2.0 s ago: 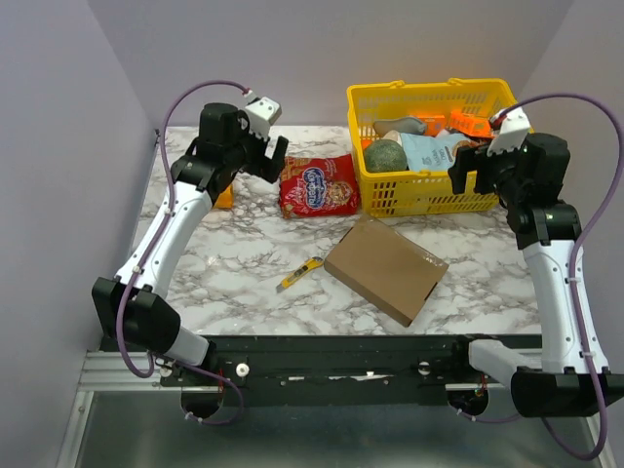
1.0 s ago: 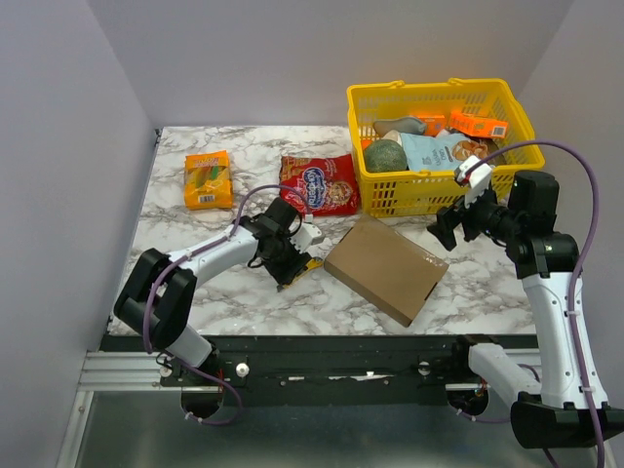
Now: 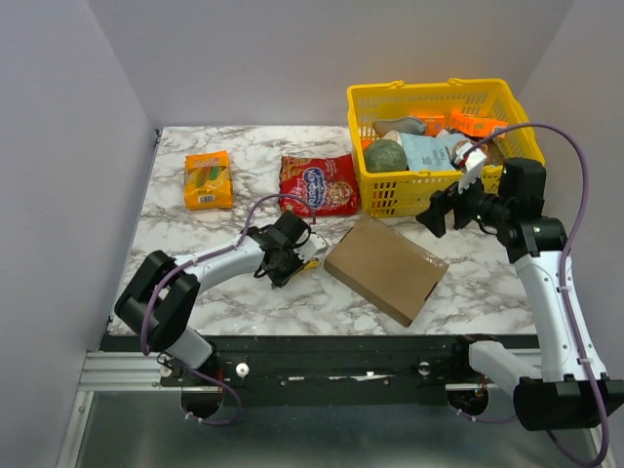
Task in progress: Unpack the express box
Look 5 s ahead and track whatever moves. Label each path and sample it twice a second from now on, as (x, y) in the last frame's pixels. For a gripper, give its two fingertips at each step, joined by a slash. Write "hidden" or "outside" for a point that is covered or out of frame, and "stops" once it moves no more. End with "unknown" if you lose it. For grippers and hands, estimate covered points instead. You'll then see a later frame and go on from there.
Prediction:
yellow utility knife: (298, 273) (307, 239) (318, 226) (327, 217) (346, 201) (362, 191) (356, 199) (351, 206) (350, 205) (348, 203) (350, 199)
robot's left gripper: (282, 278)/(285, 282) (287, 249)/(290, 253) (302, 233)/(305, 238) (306, 228)/(309, 232) (302, 205)/(320, 232) (331, 209)/(337, 232) (333, 204)/(338, 223) (332, 203)/(335, 220) (333, 212)/(334, 222) (336, 218)/(336, 218) (348, 208)/(348, 208)
robot's right gripper: (417, 215)/(442, 195) (359, 218)/(372, 200) (330, 215)/(342, 205) (328, 214)/(335, 209) (346, 197)/(346, 197) (367, 190)/(367, 190) (364, 195)/(364, 195) (355, 204)/(355, 204) (355, 203)/(355, 203) (353, 198)/(358, 181) (354, 192)/(363, 167)

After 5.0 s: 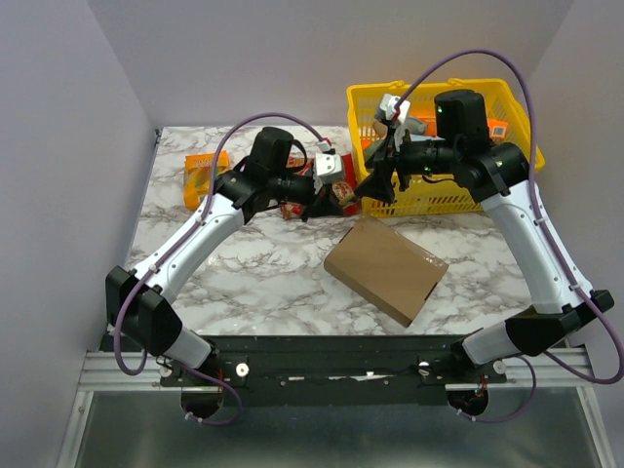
yellow utility knife: (350, 199) (362, 186) (365, 183) (369, 181) (421, 190) (439, 191) (437, 191) (434, 193) (430, 197) (425, 200) (419, 197)
brown cardboard box: (386, 269) (386, 269) (386, 269) (386, 269) (386, 269) (386, 269) (383, 270) (347, 267) (319, 267) (295, 273) (285, 276)
robot's left gripper: (345, 211)/(345, 211) (358, 200)/(358, 200) (361, 201)/(361, 201) (362, 202)/(362, 202) (331, 203)/(341, 217) (359, 249)/(361, 256) (351, 266)/(351, 272) (303, 259)/(303, 263) (281, 261)/(280, 265) (255, 256)/(256, 262) (266, 224)/(272, 246)
robot's right gripper: (354, 191)/(364, 166) (356, 206)/(361, 186) (357, 201)/(360, 186) (359, 193)/(360, 189) (408, 185)/(412, 183) (434, 185)/(438, 183) (434, 185)/(438, 184) (432, 185)/(436, 183) (428, 192)/(432, 190) (425, 194)/(428, 192) (411, 198)/(413, 196)

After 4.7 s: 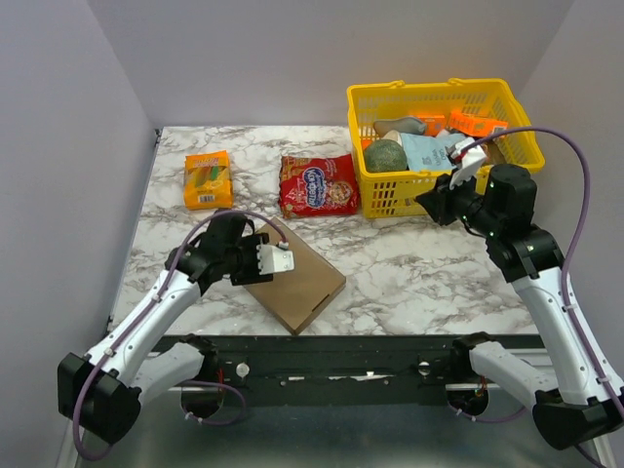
yellow utility knife: (423, 201) (415, 193) (407, 185) (400, 179) (397, 180) (399, 186) (395, 191) (366, 197) (321, 202) (305, 207) (304, 212)
brown cardboard box: (285, 276) (285, 276) (285, 276) (285, 276) (285, 276) (285, 276) (285, 276) (293, 285) (305, 294) stops
robot's left gripper: (254, 250)/(256, 272) (265, 222)/(276, 236) (258, 228)/(273, 235) (235, 158)/(249, 165) (234, 152)/(263, 160) (248, 198)/(271, 205) (258, 220)/(278, 224) (268, 240)/(282, 240) (275, 253)/(288, 247) (273, 246)/(287, 242) (265, 261)/(281, 257)
robot's right gripper: (419, 195)/(423, 194) (405, 186)/(408, 184) (394, 180)/(397, 177) (398, 174)/(401, 172) (395, 172)/(398, 170) (395, 183)/(398, 181) (393, 185)/(396, 182) (370, 184)/(373, 182) (311, 200)/(313, 198) (293, 209)/(295, 206) (300, 211)/(302, 209)

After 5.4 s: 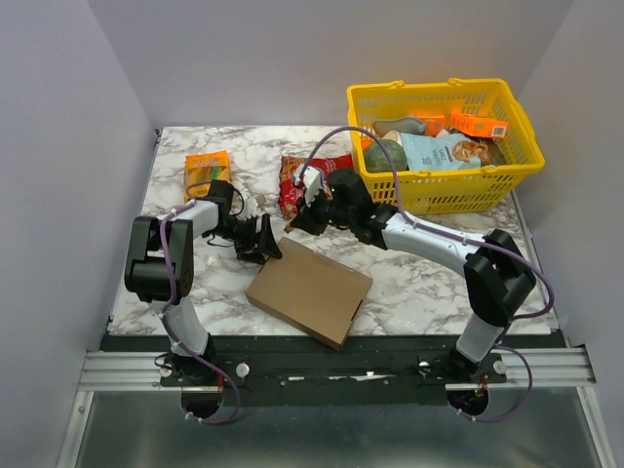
yellow utility knife: (297, 220) (293, 215) (293, 221) (292, 223) (291, 219) (291, 220) (292, 222) (294, 224) (296, 227) (310, 231) (318, 223)
robot's right gripper: (291, 222)/(293, 220) (286, 218)/(288, 216) (286, 225)/(288, 222) (286, 226)/(288, 223) (284, 222)/(286, 219) (284, 224)/(286, 221) (284, 225)/(286, 223) (285, 227)/(287, 224) (290, 232)/(292, 230) (307, 241)/(308, 238) (314, 217)/(316, 214)

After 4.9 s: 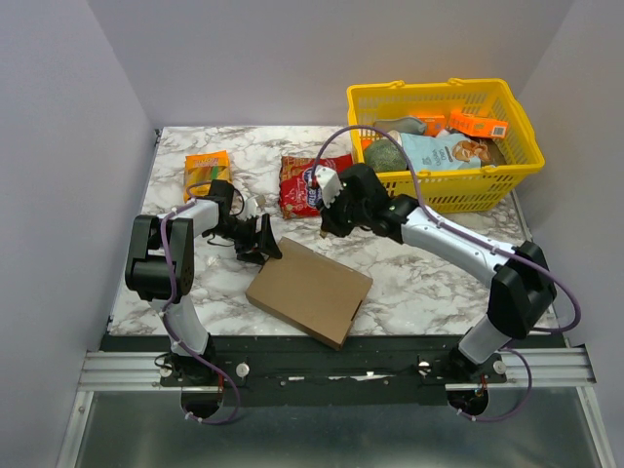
yellow utility knife: (327, 224) (293, 218) (293, 220) (296, 224) stops
robot's right gripper: (322, 227)/(324, 224) (286, 218)/(288, 215) (287, 222)/(289, 220) (291, 228)/(293, 225) (291, 228)/(293, 225) (292, 230)/(294, 228) (292, 230)/(294, 227) (292, 231)/(294, 228) (289, 225)/(291, 222) (291, 228)/(292, 225) (291, 230)/(292, 227)

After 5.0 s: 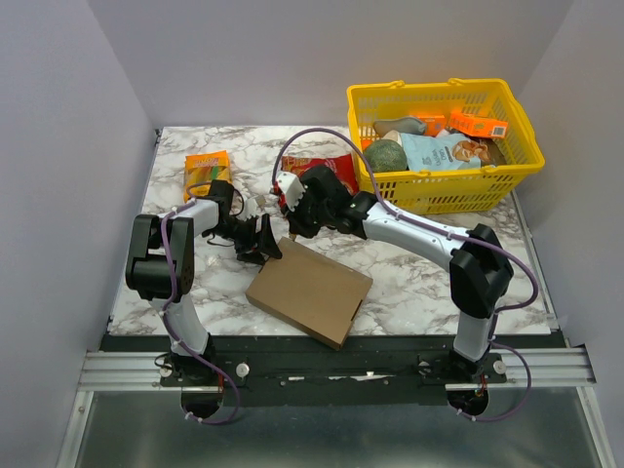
yellow utility knife: (295, 226) (296, 228) (297, 230) (297, 231) (298, 232) (297, 230) (295, 228) (299, 231) (289, 226) (282, 222) (281, 219)
brown cardboard box: (309, 292) (309, 292) (309, 293) (308, 295) (307, 297) (305, 294) (302, 291) (296, 299) (293, 294) (290, 290) (286, 286)
robot's left gripper: (266, 263)/(281, 257) (266, 263)/(281, 257) (266, 263)/(281, 257) (266, 263)/(281, 257) (267, 264)/(282, 257) (274, 259)/(280, 256) (269, 254)/(277, 251) (267, 232)/(275, 233) (277, 271)/(277, 274) (265, 262)/(267, 262) (267, 243)/(267, 245)
robot's right gripper: (291, 230)/(292, 227) (291, 232)/(293, 229) (294, 233)/(296, 230) (291, 231)/(293, 228) (296, 235)/(298, 232) (296, 234)/(297, 231) (293, 232)/(295, 229) (297, 236)/(298, 233) (294, 234)/(296, 231) (275, 225)/(277, 222) (279, 220)/(280, 217)

